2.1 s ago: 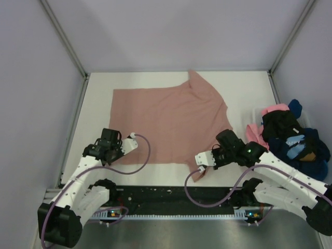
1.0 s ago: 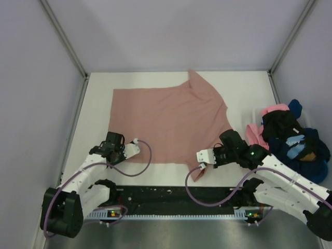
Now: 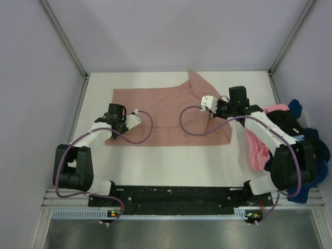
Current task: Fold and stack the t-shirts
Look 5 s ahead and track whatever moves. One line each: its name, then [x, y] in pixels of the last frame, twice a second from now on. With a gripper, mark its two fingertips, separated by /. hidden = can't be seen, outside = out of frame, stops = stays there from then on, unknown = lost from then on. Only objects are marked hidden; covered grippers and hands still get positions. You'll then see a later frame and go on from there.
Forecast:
robot's left gripper: [115, 132]/[115, 132] [116, 126]/[116, 126] [116, 126]/[116, 126] [100, 109]/[106, 114] [96, 116]/[104, 122] [104, 134]/[108, 137] [105, 138]/[109, 141] stops
robot's right gripper: [213, 111]/[213, 110] [217, 106]/[217, 106] [215, 105]/[215, 105] [212, 103]/[213, 102] [216, 91]/[222, 88] [204, 113]/[211, 114] [203, 121]/[204, 121] [196, 111]/[197, 111] [197, 114]/[206, 116] [201, 121]/[205, 122] [201, 122]/[202, 122]

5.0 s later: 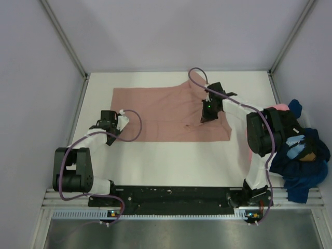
dusty pink t-shirt: [171, 113] [171, 113] [171, 113] [171, 113] [171, 113] [171, 114] [170, 128] [169, 144] [168, 148] stops
robot's left gripper: [104, 137]/[108, 141] [103, 137]/[108, 141] [103, 137]/[108, 141] [106, 134]/[112, 140] [113, 137]/[118, 147] [114, 140]/[114, 140] [107, 156]/[107, 156] [100, 169]/[101, 173] [102, 127]/[109, 136] [102, 109]/[112, 113] [106, 117]/[114, 119]
robot's right gripper: [201, 121]/[201, 121] [190, 110]/[191, 110] [183, 108]/[186, 107] [192, 103]/[201, 102] [218, 136]/[229, 138] [226, 141]/[227, 141] [226, 155]/[227, 155] [227, 178]/[233, 179] [209, 118]/[222, 118] [190, 96]/[199, 95] [191, 101]/[192, 101]

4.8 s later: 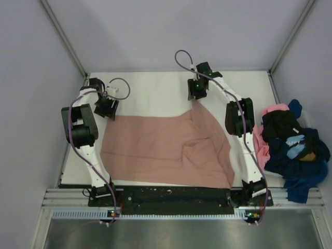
dusty pink t-shirt: [168, 148] [168, 149] [167, 151] [165, 158] stops
robot's left gripper: [105, 117]/[114, 120] [113, 118]/[113, 118] [107, 118]/[107, 118] [100, 132]/[100, 132] [97, 132]/[97, 132] [97, 138]/[97, 138] [96, 144]/[101, 149] [100, 139]/[104, 144] [100, 141]/[104, 145] stops
robot's right gripper: [188, 100]/[195, 99] [193, 103]/[193, 103] [202, 113]/[203, 113] [209, 139]/[209, 139] [212, 141]/[213, 141] [212, 155]/[213, 155] [209, 158]/[216, 159] [199, 148]/[207, 148] [198, 149]/[198, 149] [187, 160]/[187, 160] [176, 178]/[180, 176]

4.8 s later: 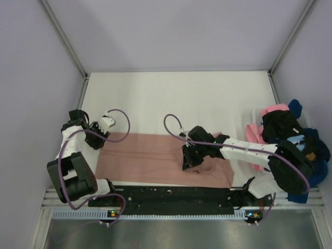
dusty pink t-shirt: [165, 159] [165, 159] [166, 159] [166, 160] [167, 158] [167, 150] [163, 139] [163, 138] [164, 134] [176, 126] [176, 126]
robot's left gripper: [99, 142]/[103, 146] [98, 142]/[103, 147] [100, 142]/[104, 146] [102, 142]/[106, 146] [101, 146]/[105, 149] [106, 143]/[110, 148] [103, 140]/[108, 144] [102, 144]/[108, 148] [115, 148]/[120, 154] [131, 153]/[133, 162] [131, 159]/[131, 168]
robot's right gripper: [183, 169]/[184, 168] [174, 176]/[177, 174] [205, 172]/[206, 172] [216, 169]/[217, 170] [221, 141]/[227, 143] [208, 117]/[208, 117] [196, 83]/[204, 85] [216, 117]/[226, 119] [216, 103]/[216, 103] [216, 86]/[225, 88] [186, 119]/[192, 104]

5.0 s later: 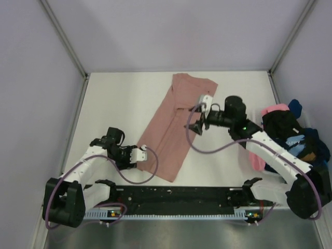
dusty pink t-shirt: [176, 126] [176, 126] [175, 126] [173, 129] [174, 128] [176, 122] [178, 116] [179, 114] [179, 113] stops
robot's left gripper: [131, 159]/[131, 169] [132, 161]/[132, 163] [132, 164]/[132, 164] [130, 167]/[130, 175] [130, 166]/[130, 172] [136, 154]/[136, 154] [148, 125]/[148, 125] [155, 111]/[155, 111] [158, 107]/[158, 107] [156, 103]/[159, 107] [154, 99]/[157, 104]
robot's right gripper: [184, 124]/[189, 109] [177, 184]/[170, 170] [174, 181]/[171, 176] [174, 177]/[174, 177] [176, 178]/[176, 178] [176, 164]/[176, 164] [186, 134]/[186, 134] [193, 124]/[193, 123] [197, 122]/[197, 121] [199, 116]/[200, 112] [198, 113]/[203, 104]

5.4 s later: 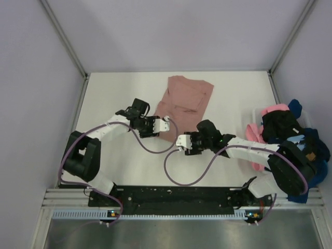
dusty pink t-shirt: [180, 112] [180, 112] [180, 119] [175, 138] [174, 136] [177, 131] [177, 130] [177, 128] stops
robot's left gripper: [153, 128]/[153, 136] [153, 130]/[152, 134] [151, 139]/[151, 139] [144, 151]/[144, 151] [152, 120]/[152, 120] [158, 109]/[158, 109] [159, 110]/[159, 110] [154, 105]/[157, 109] [153, 104]/[155, 106] [156, 117]/[157, 117] [151, 111]/[152, 112]
robot's right gripper: [188, 148]/[188, 138] [188, 144]/[188, 142] [192, 149]/[191, 149] [195, 162]/[195, 161] [201, 128]/[201, 128] [202, 117]/[202, 117] [201, 117]/[201, 117] [203, 111]/[205, 109] [199, 106]/[200, 105] [195, 117]/[195, 117] [203, 112]/[203, 112]

